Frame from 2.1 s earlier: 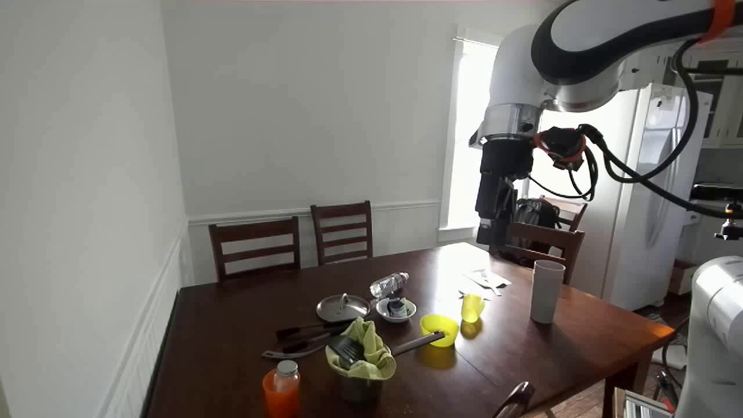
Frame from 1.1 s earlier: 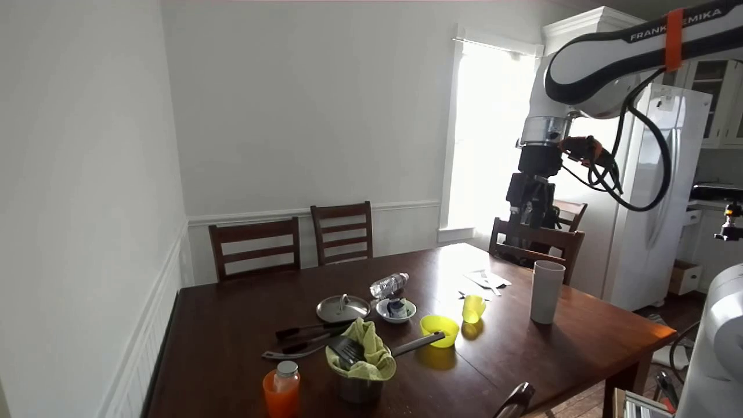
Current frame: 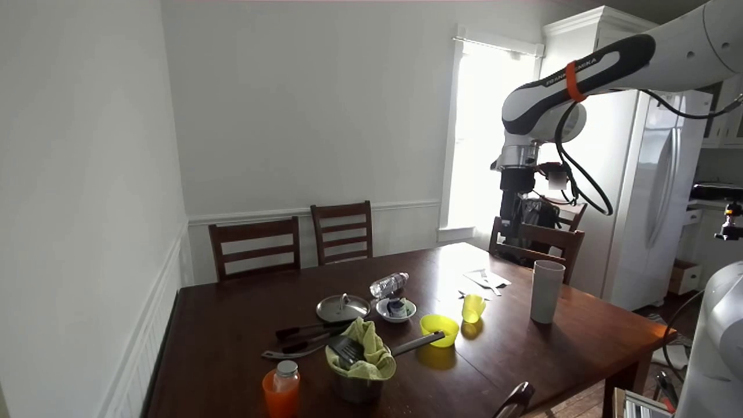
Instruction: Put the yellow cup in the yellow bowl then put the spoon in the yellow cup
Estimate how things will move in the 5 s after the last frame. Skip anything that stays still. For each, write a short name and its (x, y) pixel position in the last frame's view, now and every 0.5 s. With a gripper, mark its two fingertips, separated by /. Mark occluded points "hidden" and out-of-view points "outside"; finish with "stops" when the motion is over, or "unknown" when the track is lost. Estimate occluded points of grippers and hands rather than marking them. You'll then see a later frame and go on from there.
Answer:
gripper: (515, 237)/(506, 237) (515, 252)/(506, 251) (494, 269)/(489, 268) (488, 272)/(485, 272) (487, 272)/(484, 272) (486, 281)/(484, 280) (478, 285)/(475, 283) (477, 288)/(472, 286) (472, 294)/(465, 291) (477, 294)/(469, 292) (475, 302)/(469, 300)

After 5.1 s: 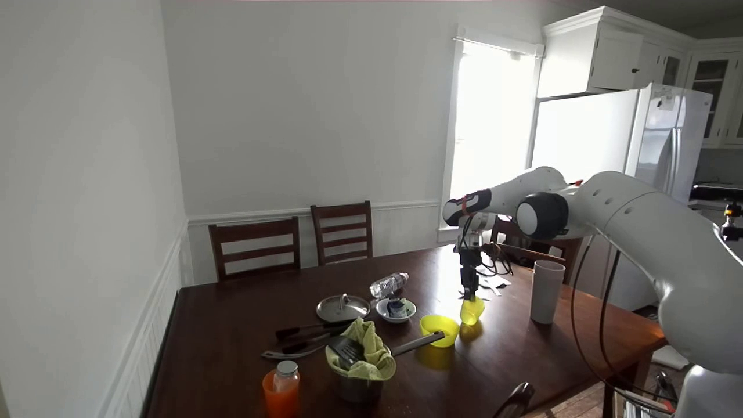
yellow cup: (471, 310) (466, 306) (462, 304) (462, 304) (465, 306) (469, 308) (468, 306) (456, 297) (438, 291) (435, 294) (431, 295)
gripper: (474, 302)/(469, 300) (464, 293)/(464, 293) (459, 289)/(458, 288) (467, 283)/(463, 284) (464, 289)/(460, 290) (467, 305)/(464, 304) (465, 304)/(465, 304) (454, 292)/(453, 291) (431, 290)/(430, 290) (432, 291)/(432, 291) (425, 292)/(424, 293)

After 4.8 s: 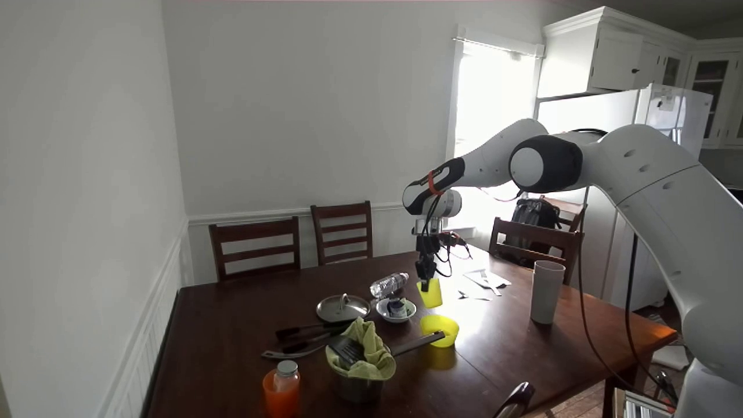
yellow cup: (431, 293) (432, 300) (435, 306) (439, 313) (440, 320) stops
gripper: (427, 291)/(426, 291) (426, 298)/(426, 299) (429, 304)/(428, 304) (433, 312)/(432, 312) (434, 316)/(433, 317) (437, 307)/(429, 314) (454, 282)/(439, 291) (460, 267)/(445, 273) (461, 265)/(446, 271) (467, 266)/(452, 272) (464, 270)/(451, 277)

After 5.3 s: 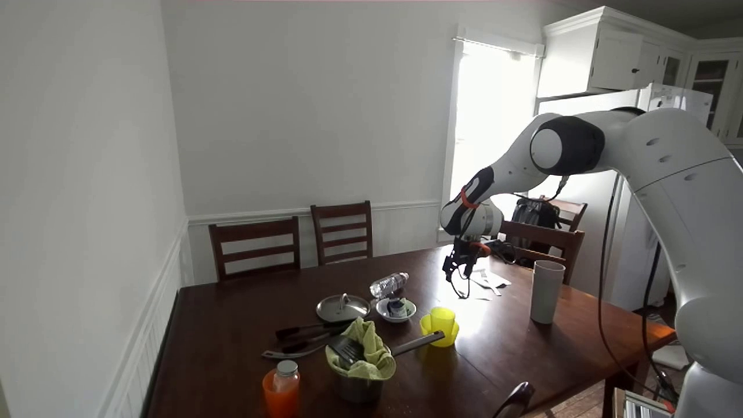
gripper: (466, 275)/(449, 281) (471, 283)/(451, 288) (476, 290)/(459, 296) (480, 289)/(468, 297) (476, 292)/(467, 301) (475, 294)/(468, 305) (473, 297)/(466, 307) (467, 299)/(461, 308) (465, 296)/(459, 306) (462, 293)/(456, 304) (457, 295)/(454, 301)

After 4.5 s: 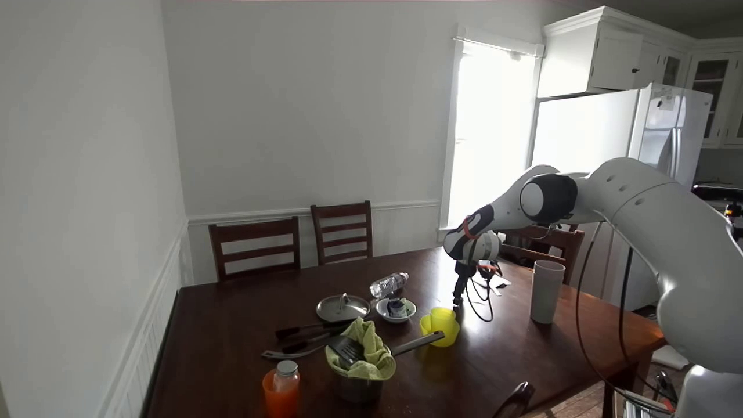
metal spoon: (468, 301) (467, 301) (465, 296) (463, 291) (453, 284) (449, 283) (445, 286) (436, 289) (427, 291) (427, 296) (432, 300)
gripper: (462, 294)/(457, 304) (457, 295)/(454, 302) (455, 296)/(453, 299) (451, 292)/(449, 296) (442, 281)/(439, 284) (438, 278)/(435, 281) (432, 279)/(429, 281) (419, 278)/(415, 281) (412, 279)/(408, 282) (410, 277)/(405, 279) (420, 284)/(415, 287)

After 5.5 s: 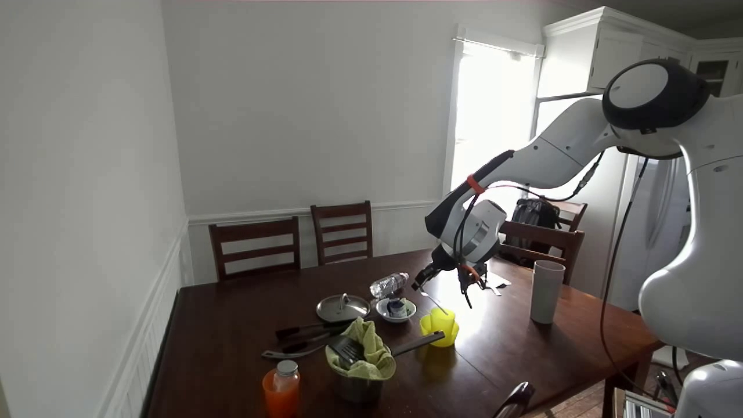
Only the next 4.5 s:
metal spoon: (433, 302) (433, 305) (435, 310) (437, 315) stops
gripper: (419, 285)/(414, 288) (418, 288)/(413, 292) (417, 288)/(412, 292) (420, 296)/(415, 299) (422, 298)/(417, 302) (428, 299)/(417, 309) (428, 289)/(414, 299) (437, 292)/(422, 299) (449, 286)/(432, 289) (460, 270)/(443, 275)

